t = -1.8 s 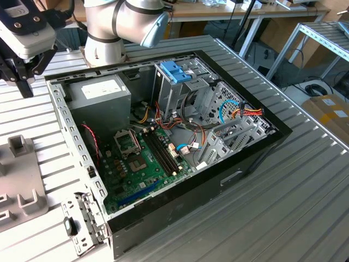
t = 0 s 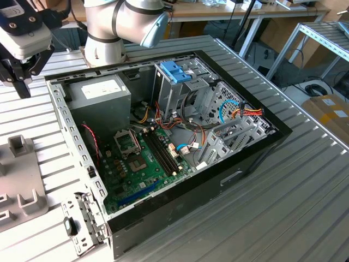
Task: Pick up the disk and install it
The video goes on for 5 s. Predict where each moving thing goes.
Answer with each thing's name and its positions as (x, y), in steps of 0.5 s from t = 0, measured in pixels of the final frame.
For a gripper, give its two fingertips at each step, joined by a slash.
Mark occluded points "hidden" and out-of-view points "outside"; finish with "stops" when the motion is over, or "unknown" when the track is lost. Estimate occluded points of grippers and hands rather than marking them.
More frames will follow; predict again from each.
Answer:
gripper: (27, 98)/(27, 98) (26, 98)/(26, 98) (25, 98)/(25, 98) (24, 98)/(24, 98) (23, 99)/(23, 99) (22, 99)/(22, 99) (20, 99)/(20, 99) (12, 101)/(11, 101) (9, 102)/(9, 102) (7, 102)/(7, 102) (5, 103)/(5, 103)

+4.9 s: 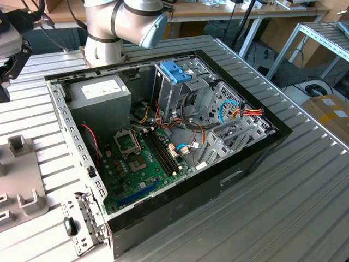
gripper: (6, 102)/(6, 103) (4, 103)/(4, 103) (1, 104)/(1, 104) outside outside outside outside outside outside outside outside

